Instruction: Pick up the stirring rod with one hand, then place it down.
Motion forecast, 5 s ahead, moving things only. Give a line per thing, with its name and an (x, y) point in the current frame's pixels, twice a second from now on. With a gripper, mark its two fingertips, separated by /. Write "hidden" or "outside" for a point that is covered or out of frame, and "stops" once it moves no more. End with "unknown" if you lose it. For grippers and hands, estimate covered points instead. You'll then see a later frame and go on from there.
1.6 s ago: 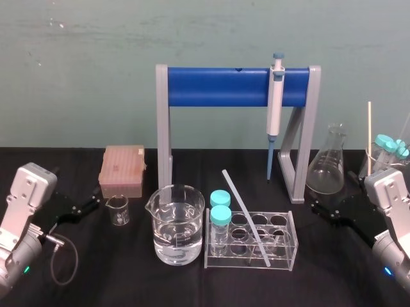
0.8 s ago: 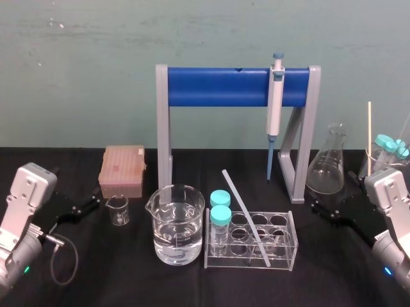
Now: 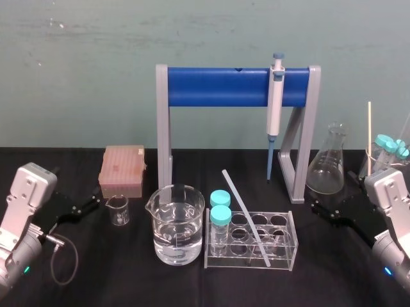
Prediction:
white stirring rod: (247, 218) (247, 218) (247, 218) (247, 218) (247, 218) (247, 218) (247, 218) (249, 210) (251, 202) (257, 187) (271, 163)
robot's right gripper: (311, 192)/(346, 174) (290, 186)/(320, 170) (243, 196)/(267, 173) (222, 195)/(245, 172) (210, 197)/(231, 173) (209, 198)/(231, 175) (212, 194)/(227, 178) (219, 188)/(224, 183) (224, 180)/(226, 177) (245, 147)/(247, 145) (276, 94)/(279, 92)

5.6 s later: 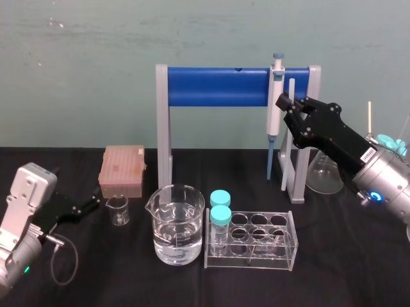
white stirring rod: (288, 134) (286, 135) (284, 137) (283, 138) (283, 139) (275, 153) (265, 169) (256, 186) (253, 202) (251, 214) (249, 216)
robot's right gripper: (279, 96)/(282, 94) (277, 97)/(279, 95) (276, 98)/(278, 96) (274, 100)/(276, 98) (272, 101)/(275, 100) (266, 109)/(269, 107) (247, 143)/(249, 141) (240, 152)/(242, 150) (234, 172)/(236, 170) (232, 182)/(235, 180) (230, 183)/(235, 178)

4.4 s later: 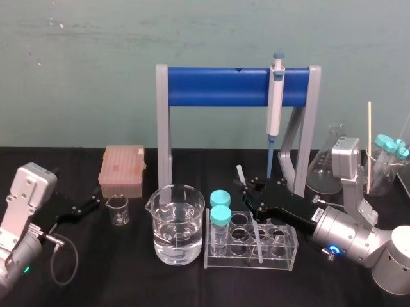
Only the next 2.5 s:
robot's right gripper: (232, 181)/(235, 179) (232, 182)/(235, 179) (224, 186)/(237, 173) (225, 192)/(247, 169) (286, 178)/(318, 165) (309, 183)/(344, 173)

